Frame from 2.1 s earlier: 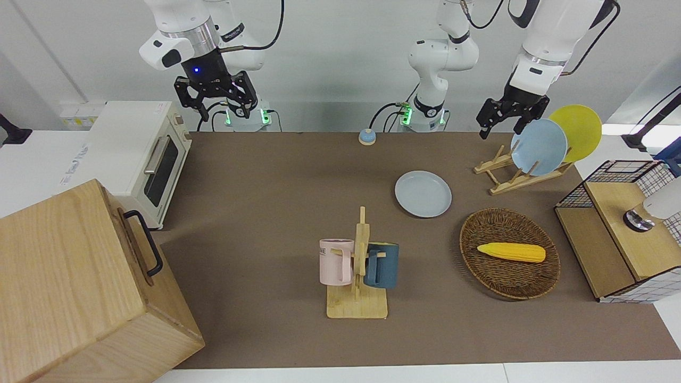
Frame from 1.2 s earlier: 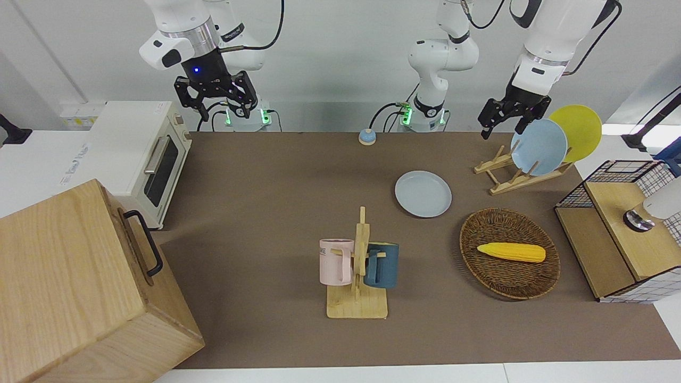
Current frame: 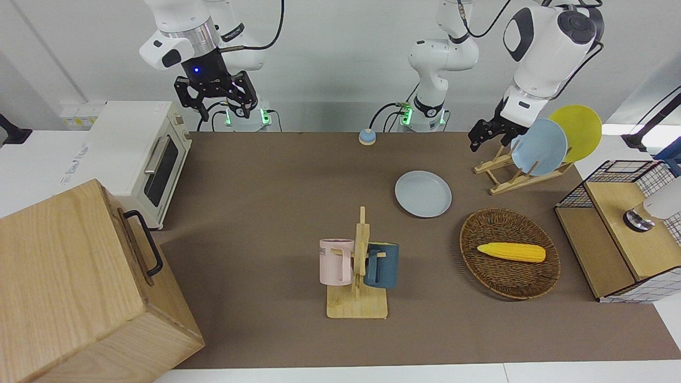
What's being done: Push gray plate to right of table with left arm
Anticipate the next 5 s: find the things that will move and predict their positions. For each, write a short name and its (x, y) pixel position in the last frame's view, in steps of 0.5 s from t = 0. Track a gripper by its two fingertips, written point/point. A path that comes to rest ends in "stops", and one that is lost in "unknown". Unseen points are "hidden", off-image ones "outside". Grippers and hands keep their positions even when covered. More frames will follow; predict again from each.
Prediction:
gray plate: (422, 194) (422, 194) (422, 194) (422, 194) (422, 194) (422, 194) (422, 194) (422, 194) (422, 194) (416, 193) (406, 193)
robot's left gripper: (472, 152)/(500, 147) (463, 165)/(489, 160) (455, 172)/(479, 166) (446, 183)/(469, 177) (442, 190)/(464, 185) (436, 192)/(455, 188) (438, 191)/(451, 189) (443, 191)/(447, 190) (445, 191)/(446, 190) (445, 190)/(446, 190) (437, 190)/(438, 190)

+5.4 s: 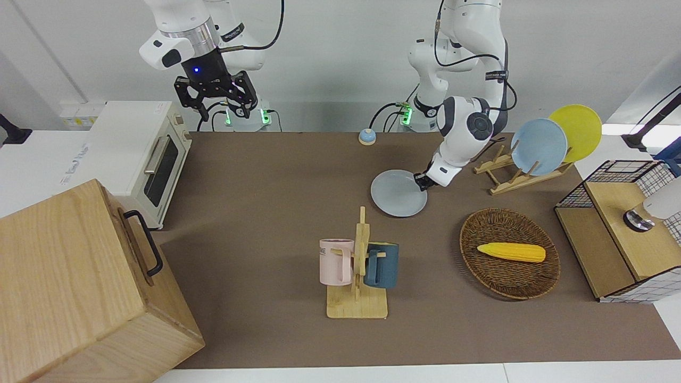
gray plate: (399, 193) (383, 192) (367, 192) (352, 191) (338, 191) (328, 190) (318, 189) (311, 190) stops
robot's left gripper: (422, 189)/(423, 189) (401, 186)/(402, 186) (389, 185)/(390, 185) (375, 184)/(376, 184) (362, 183)/(362, 183) (352, 183)/(353, 183) (341, 182)/(342, 182) (334, 182)/(335, 182) (325, 183)/(343, 180) (328, 182)/(352, 179) (354, 183)/(379, 181)

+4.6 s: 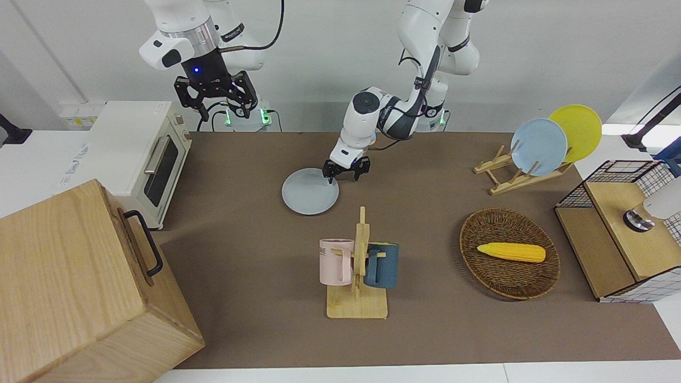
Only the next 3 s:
robot's left gripper: (330, 182)/(354, 179) (363, 183)/(388, 181) (403, 181)/(430, 177) (436, 169)/(464, 166) (455, 155)/(484, 152) (468, 139)/(498, 136) (476, 131)/(506, 129)

